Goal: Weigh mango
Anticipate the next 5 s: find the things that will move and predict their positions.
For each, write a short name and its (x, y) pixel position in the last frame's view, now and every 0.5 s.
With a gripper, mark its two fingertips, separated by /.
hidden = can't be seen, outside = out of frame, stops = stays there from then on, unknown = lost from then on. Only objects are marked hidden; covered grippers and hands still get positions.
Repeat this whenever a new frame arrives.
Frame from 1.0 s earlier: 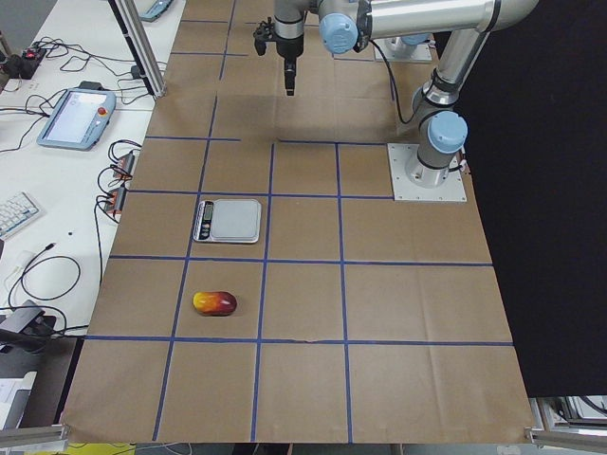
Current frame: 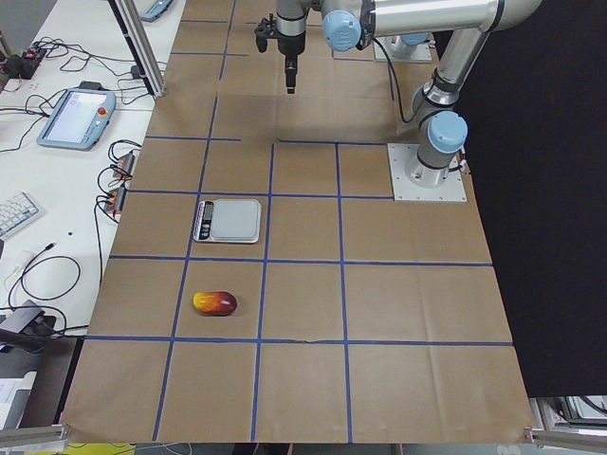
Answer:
red and yellow mango: (214, 303) (214, 303) (214, 303) (214, 303) (214, 303) (214, 303) (214, 303) (214, 303) (214, 303) (219, 279) (225, 250)
black two-finger gripper: (291, 93)/(291, 77) (290, 94)/(291, 78) (289, 96)/(290, 80) (280, 122)/(280, 104) (261, 171)/(262, 152) (222, 233)/(225, 211) (213, 285)/(216, 261) (208, 320)/(211, 295) (210, 320)/(213, 299) (213, 297)/(216, 277) (218, 266)/(221, 248)

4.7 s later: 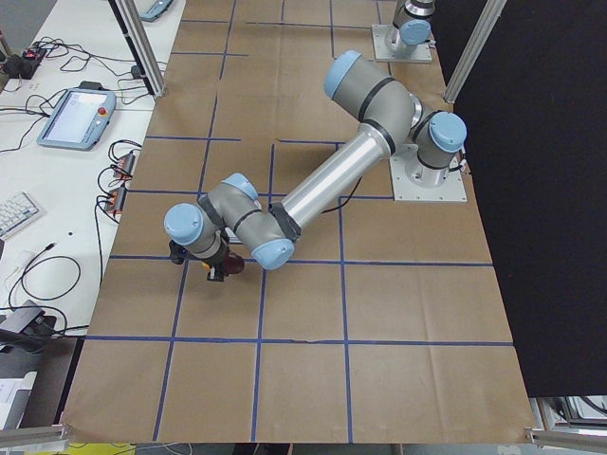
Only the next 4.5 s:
red and yellow mango: (223, 264) (227, 239) (231, 215) stops
black two-finger gripper: (215, 281)/(218, 262) (220, 255)/(223, 237) (226, 229)/(228, 212) (225, 225)/(227, 207) (222, 227)/(224, 207) (226, 200)/(229, 181) (246, 139)/(248, 121) (265, 81)/(267, 65) (274, 84)/(276, 68) (284, 87)/(285, 71)

